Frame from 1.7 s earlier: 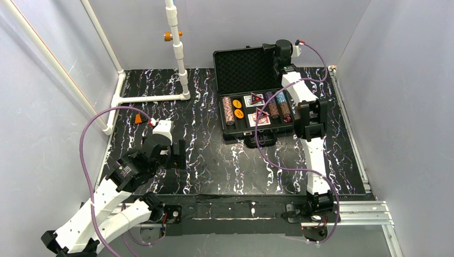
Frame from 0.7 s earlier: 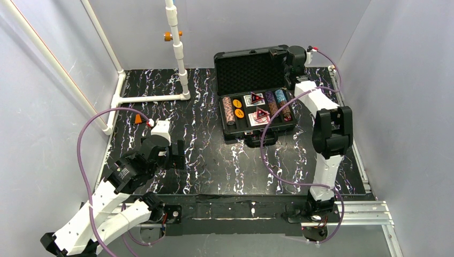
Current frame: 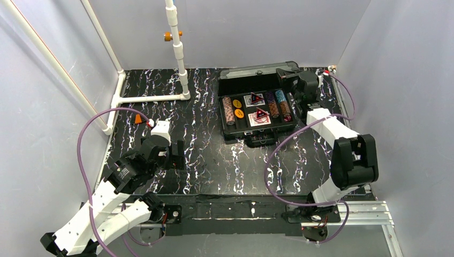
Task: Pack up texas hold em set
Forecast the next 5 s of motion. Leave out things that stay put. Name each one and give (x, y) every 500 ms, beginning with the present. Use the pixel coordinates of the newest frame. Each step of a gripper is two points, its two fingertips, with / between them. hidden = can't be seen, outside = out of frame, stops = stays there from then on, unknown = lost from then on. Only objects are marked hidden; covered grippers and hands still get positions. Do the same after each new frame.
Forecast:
black poker set case: (257, 104) (257, 109) (257, 115) (257, 119) stops
left gripper: (182, 143)/(182, 168) (182, 143)/(183, 168) (183, 143)/(183, 168) (188, 140)/(187, 164) (204, 128)/(201, 152) (220, 116)/(215, 139) (231, 110)/(226, 128) (238, 109)/(235, 125) (246, 110)/(242, 124) (249, 118)/(245, 131) (243, 130)/(239, 140)
right gripper: (277, 70)/(279, 77) (280, 92)/(283, 101) (283, 114)/(287, 124) (284, 134)/(289, 146) (278, 149)/(286, 163) (272, 164)/(283, 180) (262, 169)/(275, 181) (263, 168)/(274, 179) (267, 166)/(275, 175) (266, 162)/(272, 170) (264, 159)/(270, 167)

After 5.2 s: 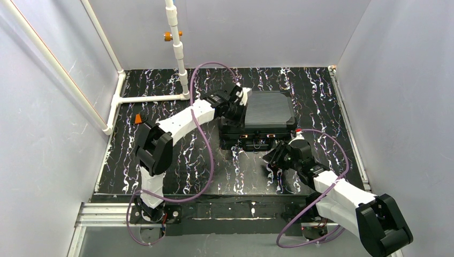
right gripper: (263, 158)/(270, 166) (262, 158)/(268, 165) (261, 156)/(267, 163) (260, 154)/(266, 160) (259, 152)/(265, 157) (259, 151)/(265, 156) (259, 148)/(264, 154) (262, 140)/(266, 146) stops

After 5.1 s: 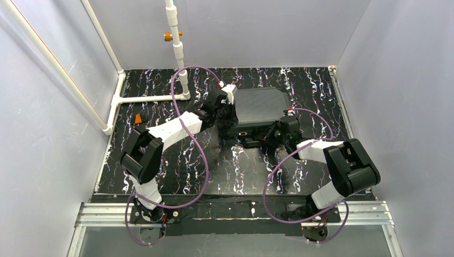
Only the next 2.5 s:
left gripper: (236, 118)/(235, 126) (234, 115)/(232, 128) (233, 111)/(229, 131) (220, 108)/(220, 133) (198, 122)/(200, 148) (183, 139)/(184, 162)
right gripper: (263, 139)/(267, 145) (267, 137)/(271, 143) (272, 131)/(277, 138) (276, 114)/(284, 126) (278, 110)/(286, 124) (275, 119)/(284, 133)

